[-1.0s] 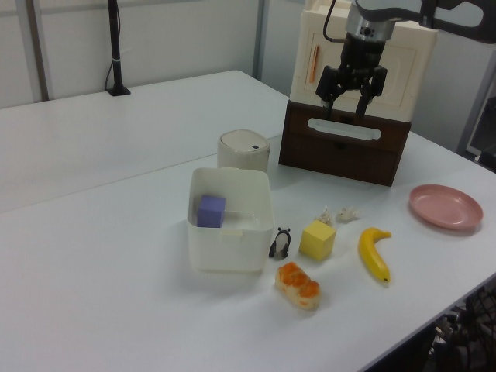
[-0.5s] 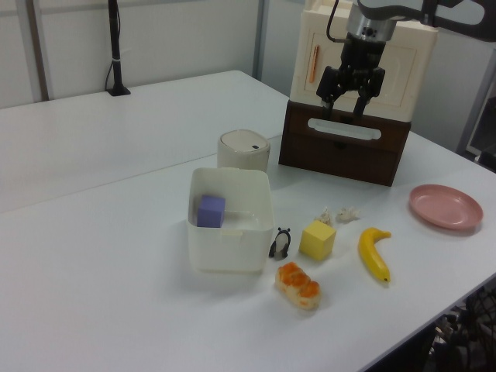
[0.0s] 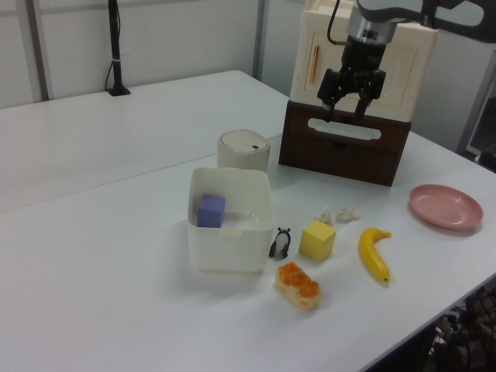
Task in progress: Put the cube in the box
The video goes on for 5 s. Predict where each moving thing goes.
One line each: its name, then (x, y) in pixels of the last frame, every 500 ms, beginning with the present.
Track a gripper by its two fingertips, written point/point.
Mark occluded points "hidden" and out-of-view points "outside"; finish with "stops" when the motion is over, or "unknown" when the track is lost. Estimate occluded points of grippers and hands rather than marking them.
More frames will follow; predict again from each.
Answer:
yellow cube: (317, 240) (317, 240) (317, 240) (317, 240) (317, 241) (314, 235) (301, 207) (281, 164) (259, 171) (243, 234) (223, 229)
gripper: (357, 119)/(327, 122) (352, 157)/(328, 165) (335, 206)/(313, 218) (328, 218)/(307, 232) (327, 225)/(306, 240) (323, 232)/(311, 241) (310, 182)/(296, 189) (291, 157)/(275, 161) (268, 165)/(250, 169) (275, 152)/(243, 159) (284, 158)/(252, 166)

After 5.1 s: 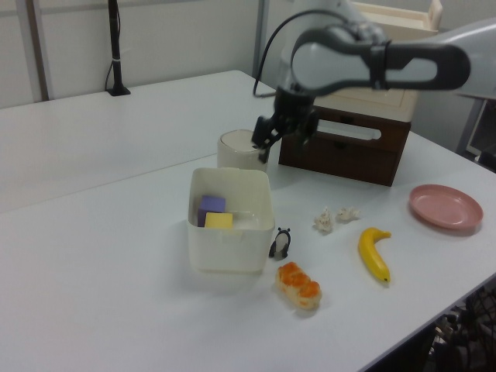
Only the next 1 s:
gripper: (297, 151)/(265, 159) (354, 105)/(320, 107) (353, 107)/(318, 109)

